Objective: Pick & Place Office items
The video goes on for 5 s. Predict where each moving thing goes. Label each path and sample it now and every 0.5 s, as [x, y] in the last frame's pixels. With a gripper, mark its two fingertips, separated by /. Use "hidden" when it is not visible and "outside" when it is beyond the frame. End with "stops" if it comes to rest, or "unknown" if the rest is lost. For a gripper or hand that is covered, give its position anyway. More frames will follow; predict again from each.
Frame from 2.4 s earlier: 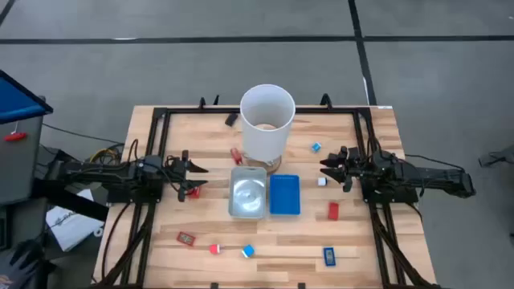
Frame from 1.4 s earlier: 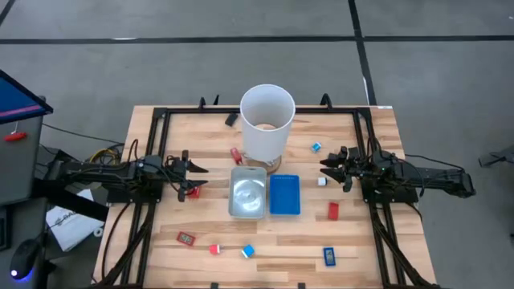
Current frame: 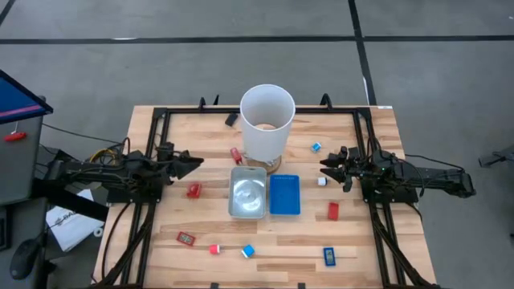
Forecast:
robot's left gripper: [205, 160]/[201, 164] [212, 171]/[211, 171] [215, 178]/[214, 177] [199, 145]/[194, 149] [189, 140]/[184, 146] stops
robot's right gripper: [320, 169]/[320, 162] [322, 160]/[322, 154] [340, 132]/[336, 132] [369, 117]/[361, 115] [324, 150]/[329, 150] [319, 215]/[328, 217] [330, 208]/[340, 208] [327, 207]/[342, 208] [327, 212]/[340, 214] stops

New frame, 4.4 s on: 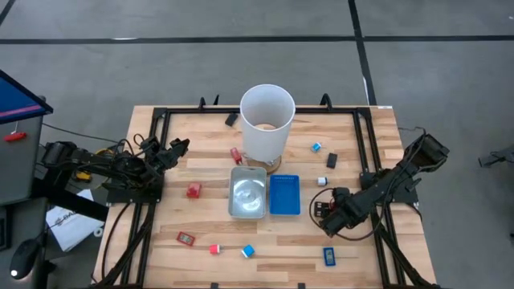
red rectangular stamp pad: [333, 211] hidden hidden hidden [286, 197] [284, 199] [283, 202] stops
robot's right gripper: [327, 212]/[340, 214] [331, 212]/[338, 213] [311, 220]/[318, 222] [291, 215]/[298, 210] [289, 204]/[291, 194] [289, 202]/[291, 194] [317, 235]/[323, 232] [321, 267]/[333, 266] [323, 270]/[336, 268] [325, 256]/[337, 254] [322, 256]/[335, 254]

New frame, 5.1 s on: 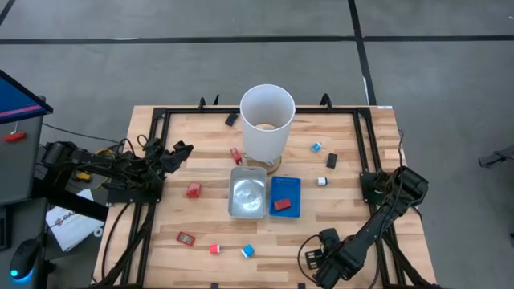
robot's right gripper: [322, 256]/[335, 254] [324, 257]/[337, 255] [328, 255]/[335, 253] [320, 238]/[322, 237] [292, 195]/[293, 193] [290, 194]/[290, 191] [283, 206]/[283, 204] [281, 208]/[281, 205] [278, 209]/[278, 203] [282, 204]/[283, 196] [306, 189]/[314, 184]

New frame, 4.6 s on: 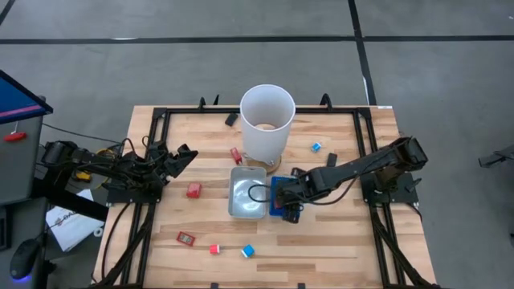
robot's right gripper: [285, 201]/[288, 192] [312, 186]/[321, 182] [330, 170]/[344, 171] [333, 160]/[344, 164] [329, 153]/[340, 156] [330, 158]/[341, 162] [329, 160]/[339, 163] [327, 163]/[338, 166] [330, 164]/[336, 165] [327, 175]/[334, 175] [309, 202]/[313, 199]

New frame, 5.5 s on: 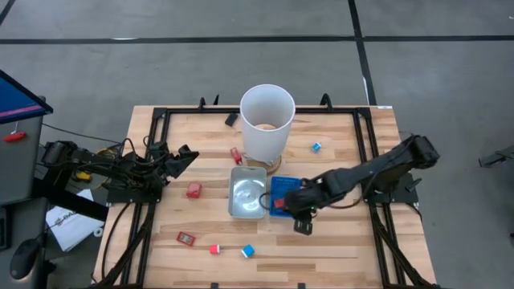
robot's left gripper: [199, 153]/[193, 159] [199, 154]/[193, 160] [199, 154]/[193, 160] [199, 154]/[193, 160] [198, 154]/[193, 160] [199, 151]/[195, 157] [210, 127]/[214, 134] [208, 109]/[215, 112] [214, 114]/[222, 115] [222, 106]/[235, 111] [222, 117]/[235, 122]
robot's right gripper: [294, 216]/[295, 209] [287, 207]/[287, 199] [290, 205]/[291, 197] [289, 207]/[290, 197] [289, 210]/[291, 201] [303, 226]/[307, 216] [327, 207]/[334, 201] [330, 204]/[338, 198] [333, 201]/[340, 196] [335, 194]/[342, 190] [336, 182]/[343, 179]

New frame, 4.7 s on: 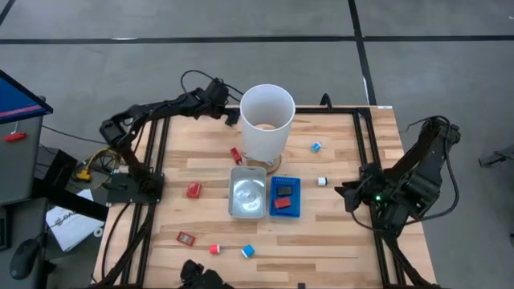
black rectangular stamp pad: [231, 119] [231, 119] [231, 119] [231, 119] [231, 119] [231, 119] [231, 119] [227, 118] [211, 126] [214, 149] [223, 173]
robot's left gripper: [222, 111]/[236, 116] [222, 119]/[235, 125] [223, 119]/[235, 125] [225, 115]/[236, 121] [226, 123]/[237, 128] [227, 123]/[238, 128] [229, 123]/[235, 126] [223, 121]/[229, 124] [207, 129]/[213, 131] [212, 150]/[218, 154] [219, 174]/[224, 179]
robot's right gripper: [335, 188]/[342, 184] [336, 180]/[342, 176] [336, 179]/[342, 176] [336, 179]/[342, 175] [335, 180]/[342, 176] [336, 179]/[342, 176] [336, 180]/[342, 176] [335, 177]/[341, 174] stops

